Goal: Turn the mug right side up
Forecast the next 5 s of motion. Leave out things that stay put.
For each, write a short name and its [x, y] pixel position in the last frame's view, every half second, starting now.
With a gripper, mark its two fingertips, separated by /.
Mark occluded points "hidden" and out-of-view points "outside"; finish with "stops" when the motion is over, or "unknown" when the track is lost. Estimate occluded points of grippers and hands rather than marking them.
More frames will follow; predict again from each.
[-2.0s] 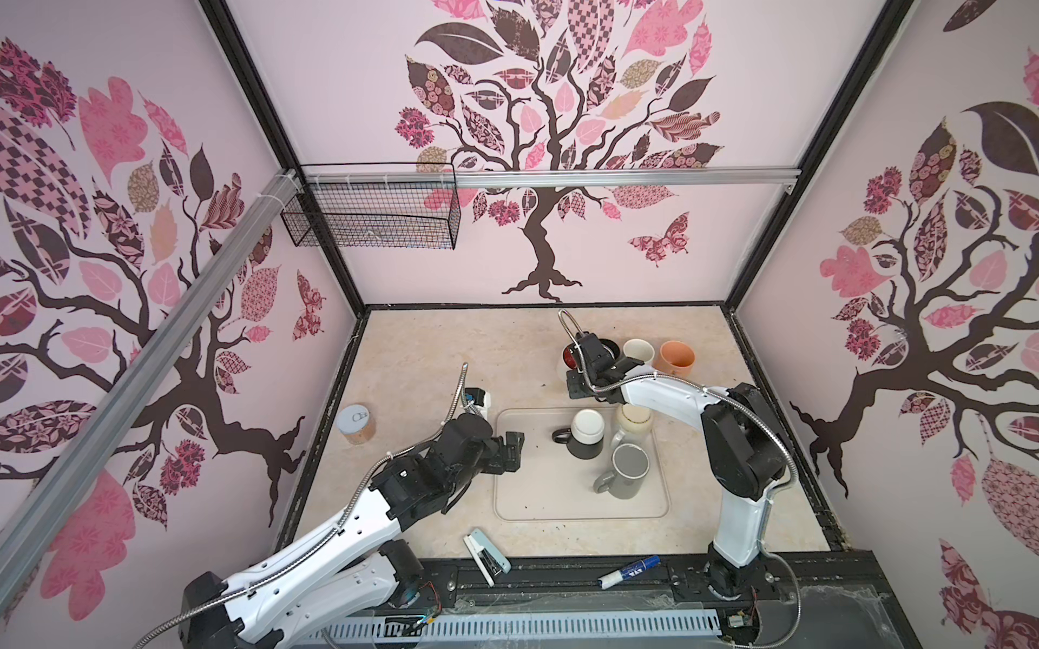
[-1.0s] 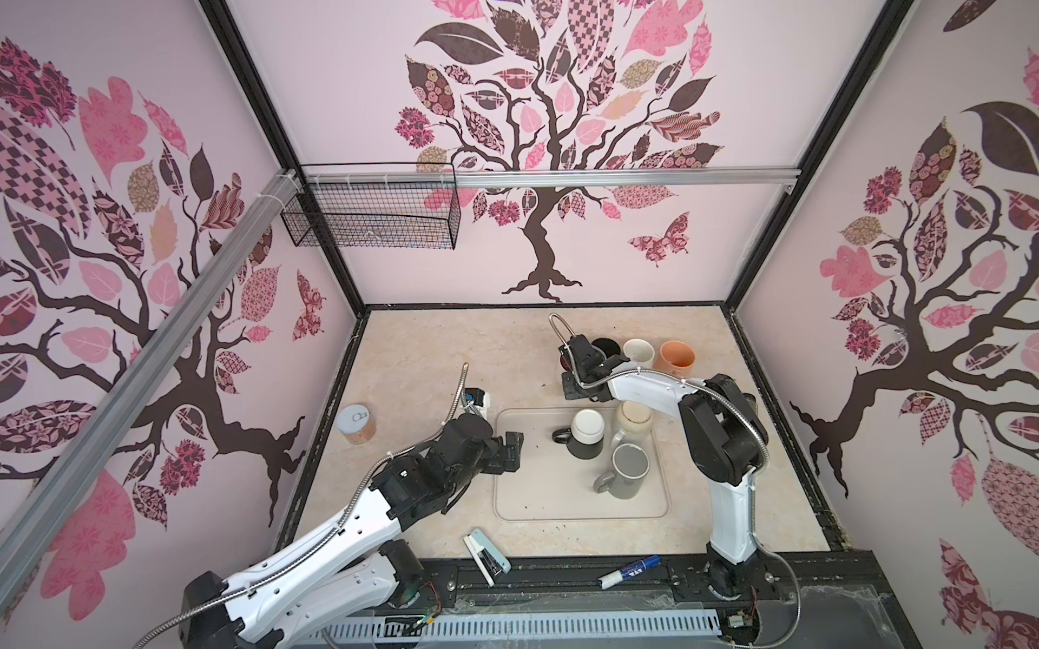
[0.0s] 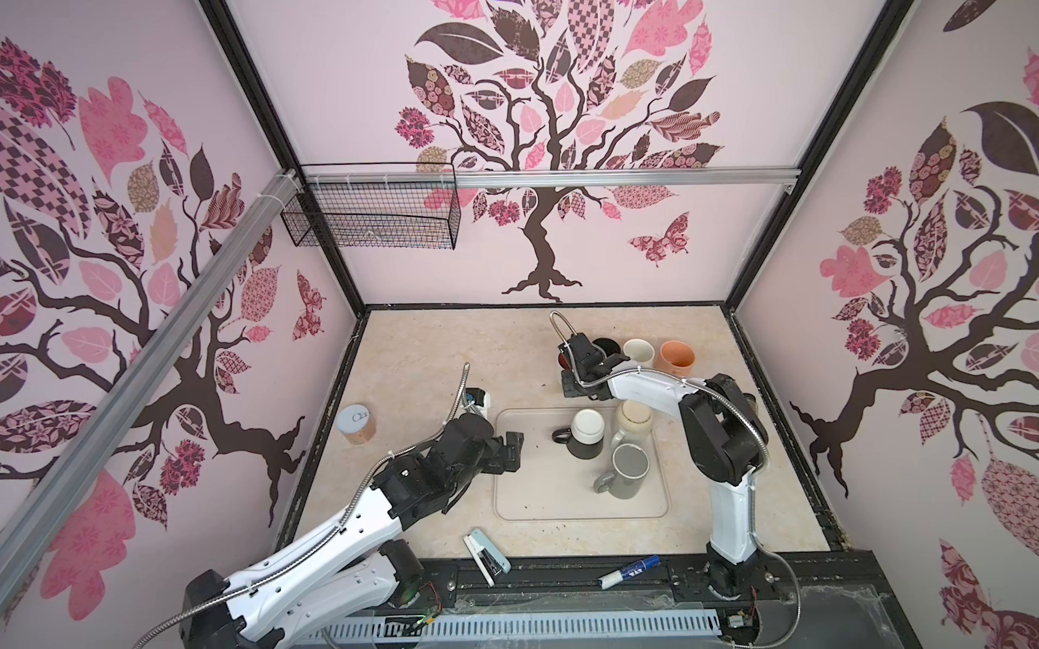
left gripper: [519, 466]/[523, 436] [518, 464]/[521, 435] [514, 460]/[516, 431] [531, 453]/[528, 427] [562, 449]/[546, 429] [570, 448]/[557, 427] [571, 446]/[562, 428] [575, 445]/[565, 428] stops
right gripper: [568, 383]/[584, 383] [571, 368]/[595, 367] [581, 390]/[603, 379] [590, 397]/[612, 386] [597, 399]/[620, 391] stops

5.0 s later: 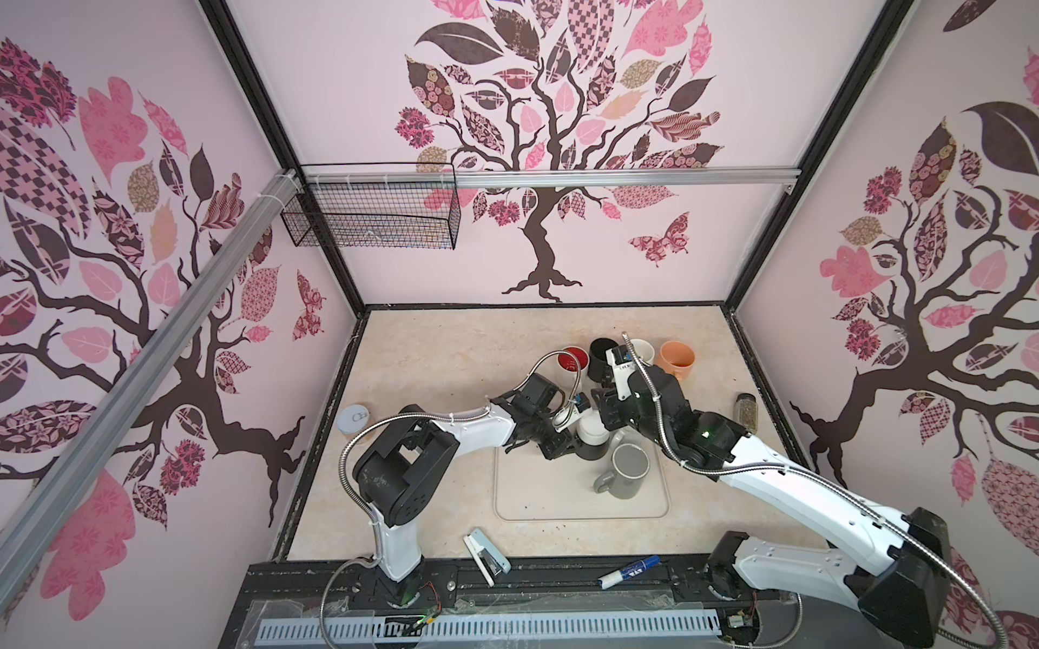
black mug with white base: [591, 435] [591, 433] [591, 428] [558, 406] [534, 368] [536, 344] [545, 336] [554, 335] [562, 334] stops
left gripper: [575, 443]/[570, 433] [575, 441]/[570, 433] [575, 438]/[570, 430] [546, 426]/[539, 420] [530, 397]/[523, 392] [540, 375]/[534, 369] [555, 370]/[549, 363] [560, 369]/[554, 363] [566, 368]/[559, 362] [568, 374]/[560, 366] [570, 381]/[560, 372]
right gripper: [593, 398]/[617, 393] [593, 398]/[617, 393] [593, 398]/[617, 393] [593, 398]/[617, 393] [582, 407]/[606, 400] [566, 400]/[584, 394] [581, 381]/[593, 375] [579, 378]/[590, 370] [577, 374]/[588, 366] [573, 375]/[583, 368] [569, 377]/[578, 371]

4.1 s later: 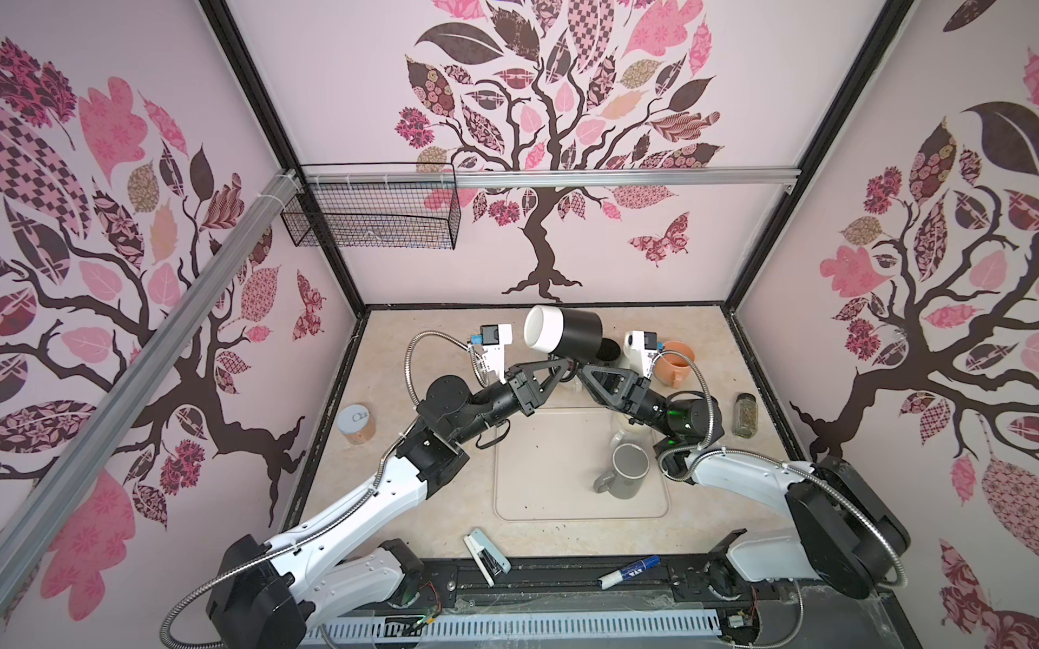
black mug with white base: [563, 334] [561, 339] [558, 343] [555, 347] [554, 344] [550, 350] [556, 368] [550, 363] [546, 369] stops
left gripper: [567, 368]/[560, 362] [569, 375]/[560, 367] [571, 382]/[560, 373] [573, 389]/[560, 378] [540, 412]/[526, 397] [511, 444]/[515, 416] [505, 456]/[508, 425] [506, 457]/[509, 426] stops
right gripper: [576, 373]/[588, 365] [572, 375]/[582, 368] [568, 378]/[577, 372] [563, 380]/[571, 375] [558, 372]/[564, 367] [552, 375]/[559, 370] [558, 390]/[566, 386] [549, 385]/[558, 382] [545, 390]/[553, 387] stops

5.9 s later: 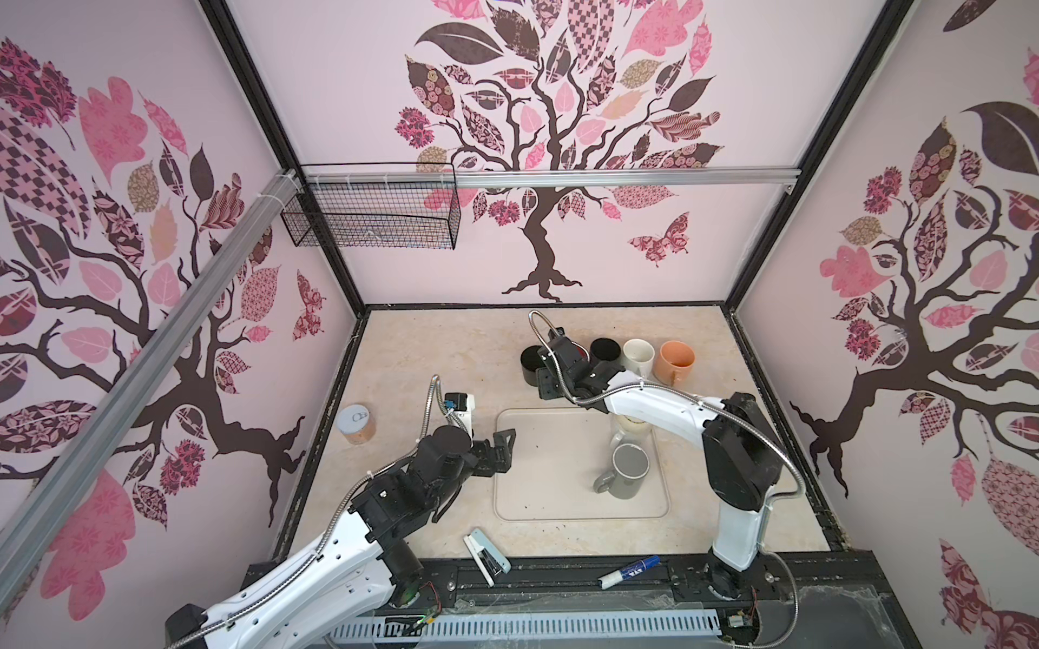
left gripper: [510, 462]/[515, 432] [518, 468]/[523, 437] [530, 473]/[538, 445] [544, 479]/[555, 454] [551, 486]/[565, 461] [566, 492]/[582, 468] [582, 496]/[597, 473] [596, 496]/[608, 476] [606, 492]/[614, 474] [610, 489]/[615, 474] [613, 486]/[614, 475]
right gripper: [539, 386]/[562, 380] [555, 394]/[573, 378] [588, 404]/[598, 383] [625, 414]/[628, 389] [624, 415]/[628, 391] [623, 416]/[626, 392] [625, 418]/[626, 393] [630, 421]/[628, 395] stops

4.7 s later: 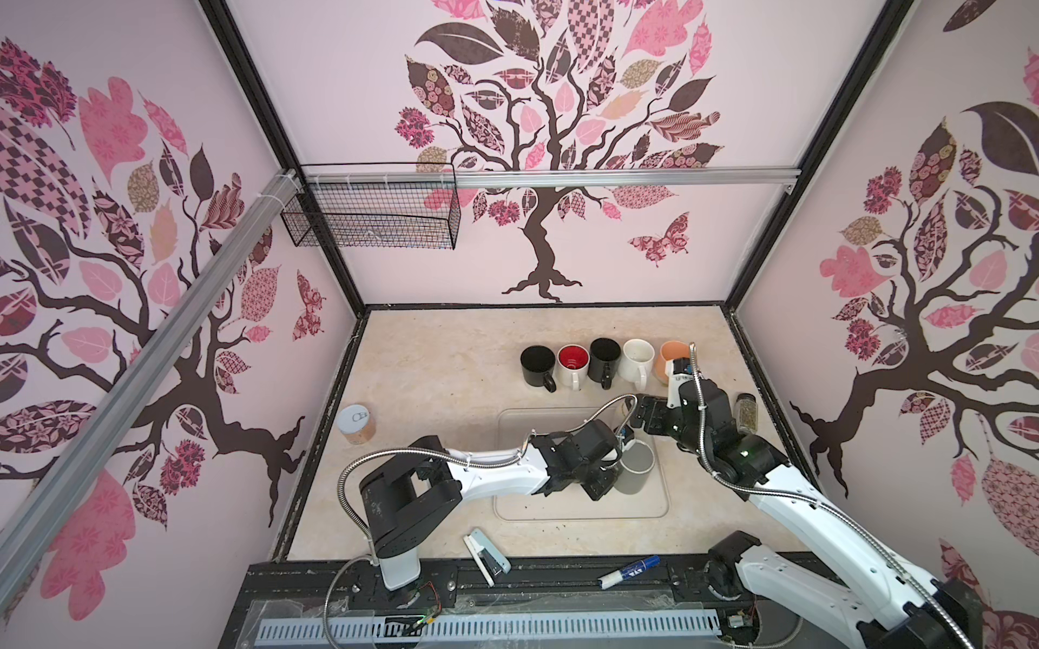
gray mug: [632, 467] [630, 464] [627, 460] [624, 455] [622, 451] [598, 425] [574, 399] [557, 374] [567, 356] [578, 338] [580, 340]
left gripper: [612, 488]/[615, 474] [614, 485]/[614, 475] [613, 481]/[611, 472] [611, 478]/[608, 469] [610, 474]/[606, 466] [587, 451]/[582, 444] [564, 427]/[558, 422] [548, 405]/[541, 400] [564, 387]/[557, 382] [580, 370]/[573, 363] [581, 373]/[574, 367]
right gripper: [633, 422]/[633, 396] [635, 423]/[635, 398] [637, 426]/[637, 399] [640, 428]/[639, 401] [643, 430]/[641, 402] [627, 425]/[635, 405] [612, 420]/[629, 408] [597, 412]/[620, 407] [590, 400]/[609, 393] [583, 388]/[597, 378] [583, 376]/[594, 368]

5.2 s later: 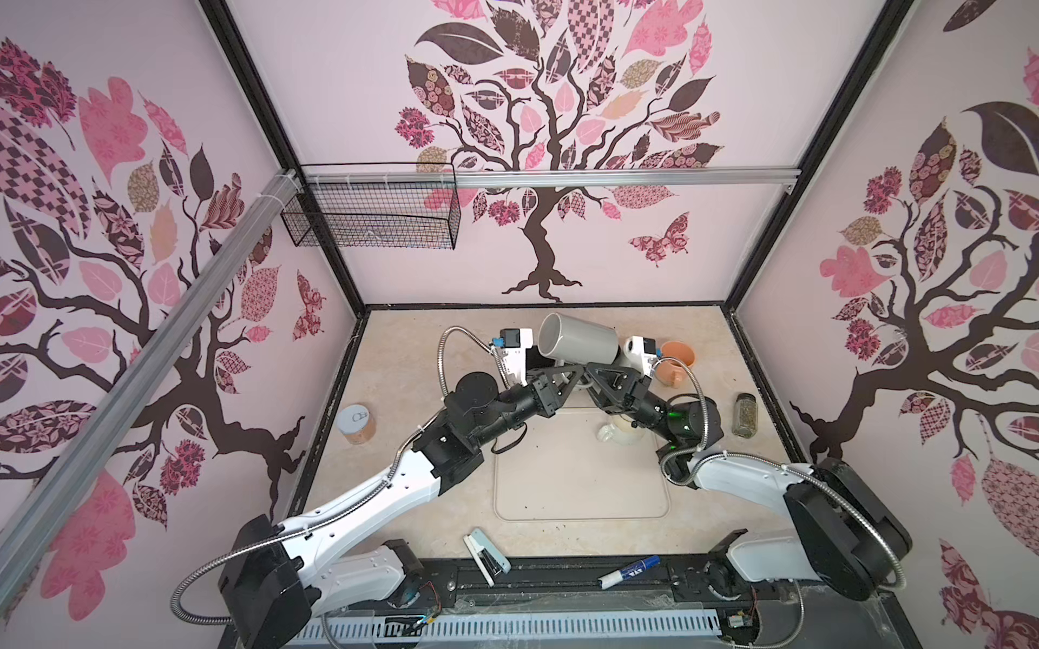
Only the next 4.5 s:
gray mug: [578, 341] [570, 336] [556, 336] [541, 336] [519, 335] [498, 334] [495, 348] [497, 357] stops
left gripper: [580, 375]/[573, 368] [580, 373]/[571, 367] [539, 417]/[538, 397] [506, 454]/[511, 423] [502, 462]/[508, 432] [498, 471]/[505, 440] stops
right gripper: [581, 373]/[591, 365] [580, 370]/[586, 363] [563, 364]/[570, 357] [545, 359]/[552, 352] [521, 359]/[528, 355] [497, 360]/[505, 357] [491, 372]/[499, 369] [492, 379]/[500, 376] stops

